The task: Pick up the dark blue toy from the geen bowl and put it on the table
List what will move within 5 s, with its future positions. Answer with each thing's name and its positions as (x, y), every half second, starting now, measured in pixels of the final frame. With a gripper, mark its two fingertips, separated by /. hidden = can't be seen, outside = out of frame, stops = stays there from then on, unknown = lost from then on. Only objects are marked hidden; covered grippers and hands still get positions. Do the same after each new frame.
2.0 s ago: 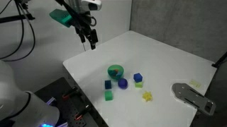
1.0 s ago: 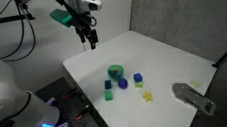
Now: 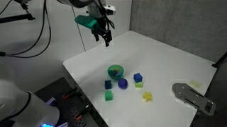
dark blue toy: (112, 73) (112, 73) (112, 73) (112, 73) (112, 73) (112, 73) (113, 73) (114, 73) (120, 70) (126, 67) (132, 66)
gripper: (107, 47)/(98, 42) (112, 55)/(104, 49) (111, 63)/(104, 57) (112, 64)/(105, 59) (113, 71)/(107, 65) (114, 73)/(109, 67) (114, 75)/(110, 68) (114, 75)/(111, 71) (114, 67)/(113, 66) (121, 64)/(120, 62) (134, 65)/(133, 63)

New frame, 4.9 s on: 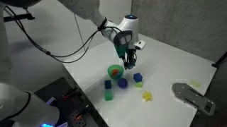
dark blue toy: (130, 65) (137, 69) (143, 75) (141, 86) (133, 96) (134, 98) (135, 100) stops
gripper: (131, 65)/(130, 63) (140, 66)/(139, 65) (144, 73)/(144, 72) (141, 87)/(141, 86) (136, 95)/(135, 94) (136, 97)/(136, 95) (139, 97)/(135, 91) (134, 89)/(128, 81) (128, 75)/(122, 67) (121, 63)/(115, 56) (117, 51)/(110, 44)

